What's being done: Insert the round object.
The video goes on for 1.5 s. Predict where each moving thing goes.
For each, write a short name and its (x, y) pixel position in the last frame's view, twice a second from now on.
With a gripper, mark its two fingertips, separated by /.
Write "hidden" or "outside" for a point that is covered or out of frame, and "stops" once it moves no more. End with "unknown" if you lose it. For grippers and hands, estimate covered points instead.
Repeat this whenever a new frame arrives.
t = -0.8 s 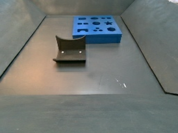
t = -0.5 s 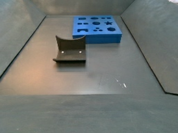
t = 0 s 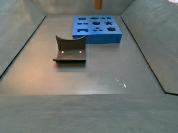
brown round peg: (98, 1) (97, 9) (98, 14) (98, 20)
robot gripper: outside (92, 6)/(102, 6) (93, 11)/(103, 11) (94, 18)/(103, 18)

